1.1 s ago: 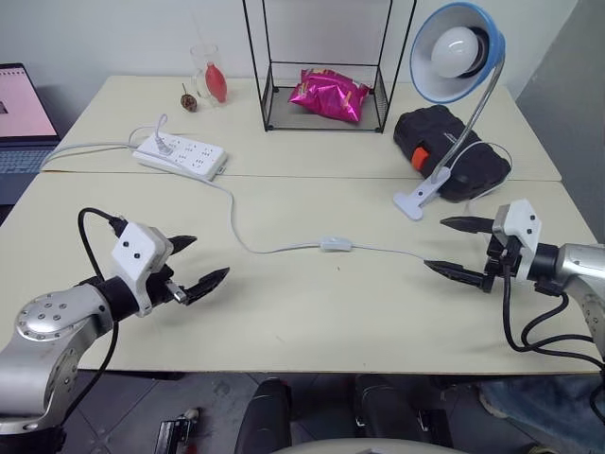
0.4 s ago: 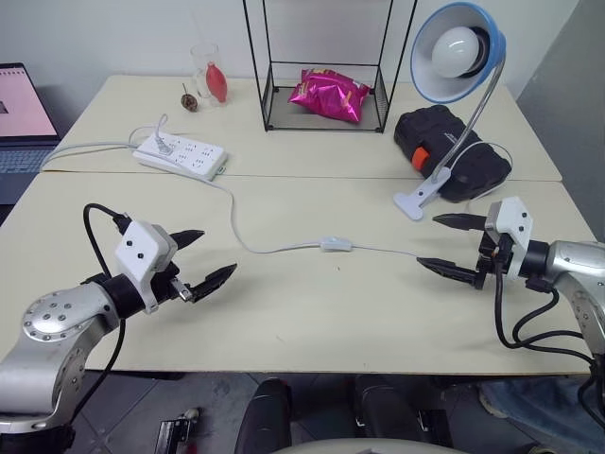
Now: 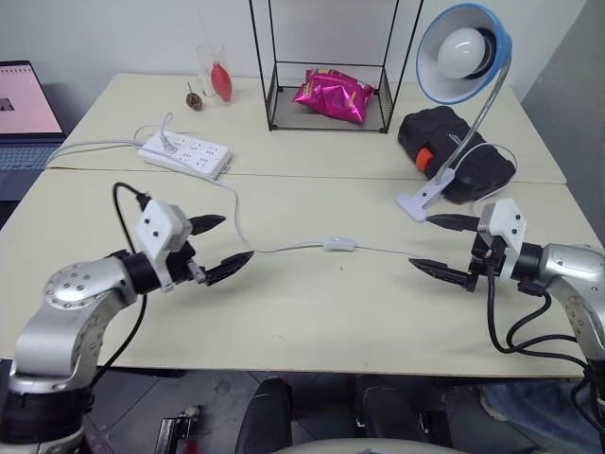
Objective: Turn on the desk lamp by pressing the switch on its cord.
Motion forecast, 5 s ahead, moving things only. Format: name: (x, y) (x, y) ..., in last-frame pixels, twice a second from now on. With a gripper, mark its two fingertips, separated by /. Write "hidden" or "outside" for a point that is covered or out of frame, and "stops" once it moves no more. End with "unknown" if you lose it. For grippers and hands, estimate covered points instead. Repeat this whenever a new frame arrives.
white inline cord switch: (336, 244) (336, 244) (336, 244) (338, 243) (339, 245) (341, 234) (344, 213) stops
left gripper: (226, 218)/(254, 252) (303, 217)/(319, 246) (325, 227)/(337, 252) (330, 235)/(340, 258) (333, 239)/(339, 253) (335, 228)/(342, 242) (337, 209)/(347, 223) stops
right gripper: (425, 219)/(408, 259) (416, 232)/(394, 268) (412, 238)/(387, 275) (409, 236)/(384, 274) (410, 236)/(385, 273) (412, 238)/(385, 270) (354, 238)/(349, 234) (341, 222)/(334, 209) (340, 218)/(333, 203) (339, 216)/(334, 205) (337, 215)/(334, 209)

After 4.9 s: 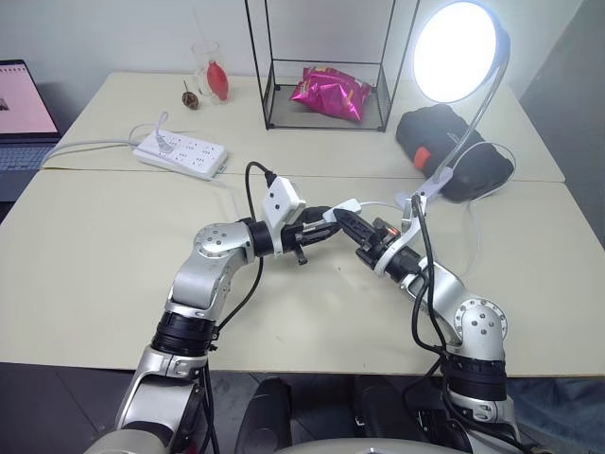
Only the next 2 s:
white inline cord switch: (342, 210) (342, 210) (341, 212) (336, 235) (336, 242)
left gripper: (334, 208)/(343, 223) (335, 208)/(344, 223) (335, 209)/(345, 223) (329, 230)/(337, 243) (329, 236)/(337, 249)
right gripper: (337, 215)/(334, 210) (337, 214)/(335, 207) (356, 238)/(351, 230) (382, 230)/(359, 267) (384, 229)/(362, 269)

